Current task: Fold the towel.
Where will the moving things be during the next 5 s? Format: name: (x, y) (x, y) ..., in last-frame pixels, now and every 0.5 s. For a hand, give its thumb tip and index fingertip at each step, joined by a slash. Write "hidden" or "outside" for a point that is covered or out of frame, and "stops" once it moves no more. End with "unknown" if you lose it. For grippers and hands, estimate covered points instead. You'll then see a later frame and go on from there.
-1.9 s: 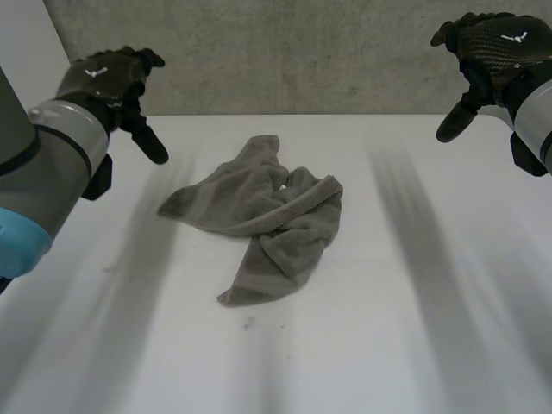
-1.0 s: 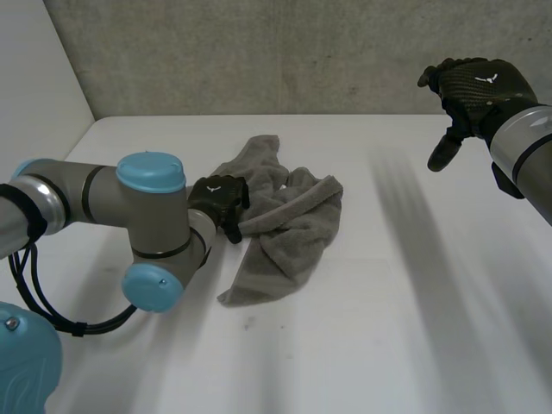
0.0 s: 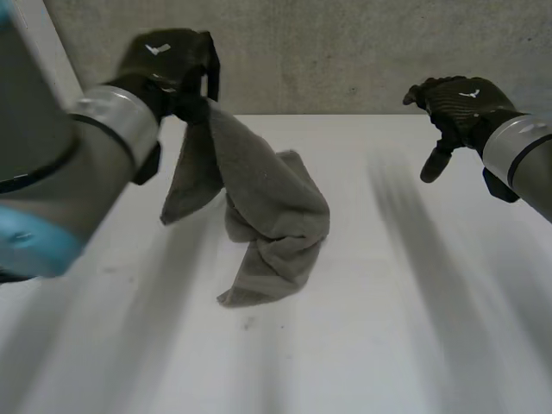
gray towel: (255, 205) (207, 232) (233, 241) (262, 250) (282, 258) (266, 264) (246, 253) (231, 116) (263, 187) (279, 215) (278, 216)
left robot hand: (200, 114)/(213, 99) (130, 174)/(150, 151) (136, 192)/(153, 171) (144, 207)/(158, 188) (147, 226)/(158, 208) (127, 257)/(140, 234) (104, 215)/(115, 191) outside (166, 244)/(177, 224) (161, 248)/(172, 227) (162, 253)/(173, 225)
right robot hand: (426, 179)/(405, 102) (294, 264)/(263, 203) (315, 252)/(280, 188) (342, 237)/(305, 167) (353, 237)/(313, 167) (303, 303)/(257, 245) (287, 260)/(255, 225) (350, 84)/(333, 64) (361, 236)/(330, 195) (399, 280)/(377, 232) (417, 257)/(403, 230)

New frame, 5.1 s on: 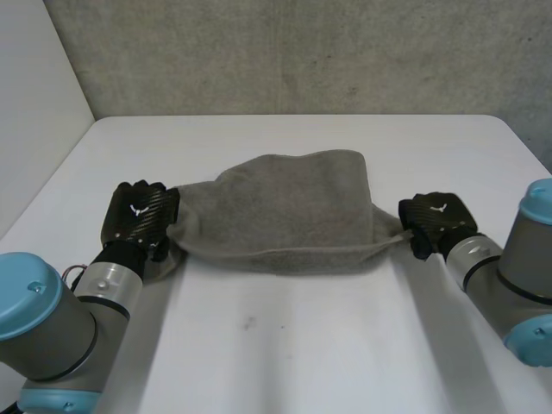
gray towel: (278, 216) (273, 217) (280, 220) (283, 221) (283, 221) (283, 220) (284, 220) (286, 214) (310, 190) (302, 171) (283, 108)
left robot hand: (162, 254)/(173, 224) (153, 270)/(175, 203) (145, 297)/(173, 232) (141, 303)/(168, 246) (141, 295)/(163, 249) (141, 285)/(159, 250) (142, 273)/(156, 249) (135, 253)/(147, 235) (53, 125)/(66, 103) (109, 73)/(119, 60) outside
right robot hand: (419, 252)/(406, 229) (438, 242)/(427, 220) (458, 231)/(447, 211) (464, 229)/(454, 209) (462, 232)/(451, 211) (461, 233)/(450, 213) (461, 234)/(450, 213) (468, 224)/(456, 204) outside (474, 53)/(461, 36) outside

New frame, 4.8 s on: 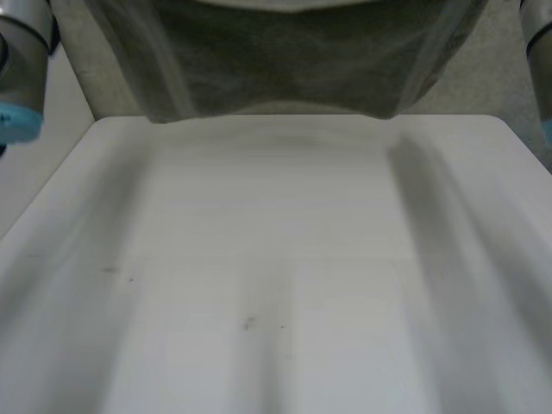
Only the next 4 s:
gray towel: (280, 52) (288, 193) (298, 221) (305, 238) (302, 222) (308, 223) (338, 227) (368, 231) (392, 234)
left robot hand: outside (152, 233)/(160, 216) (134, 246)/(143, 230) (127, 240)/(138, 225) (156, 190)/(166, 160) (163, 193)/(175, 129) (156, 208)/(169, 138) (149, 224)/(162, 147) (144, 236)/(156, 154)
right robot hand: outside (426, 229)/(407, 207) (460, 239)/(433, 219) (478, 234)/(449, 216) (452, 190)/(433, 160) (455, 179)/(432, 126) outside outside outside

